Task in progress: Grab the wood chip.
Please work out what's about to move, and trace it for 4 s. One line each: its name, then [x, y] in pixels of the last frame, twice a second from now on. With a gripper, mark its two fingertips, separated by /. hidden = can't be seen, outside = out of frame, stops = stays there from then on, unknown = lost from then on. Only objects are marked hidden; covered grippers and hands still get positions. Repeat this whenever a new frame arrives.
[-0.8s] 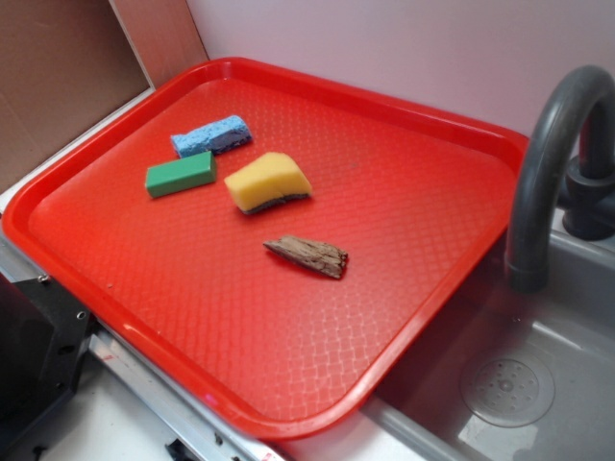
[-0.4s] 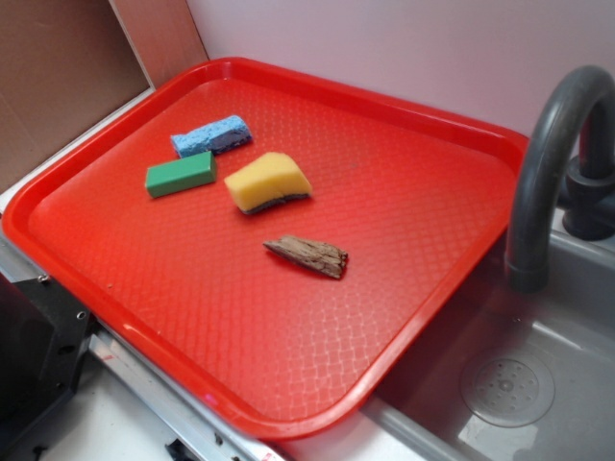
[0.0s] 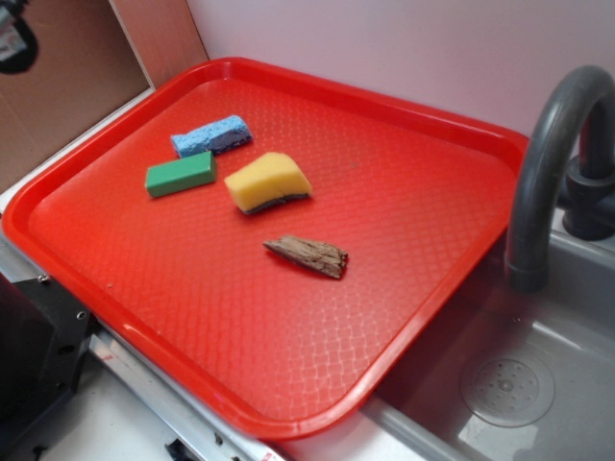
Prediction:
brown wood chip: [309, 255] [309, 255] [309, 255] [309, 255] [309, 255] [313, 251] [305, 232] [276, 196] [259, 175]
robot's right gripper: [25, 17]/[48, 50] [163, 33]/[141, 90] [268, 89]/[214, 153] [317, 148]/[263, 207] [345, 224]/[290, 280] [357, 244]/[310, 299] [357, 266]/[327, 299] [344, 264]/[316, 296] [246, 108]/[240, 139]

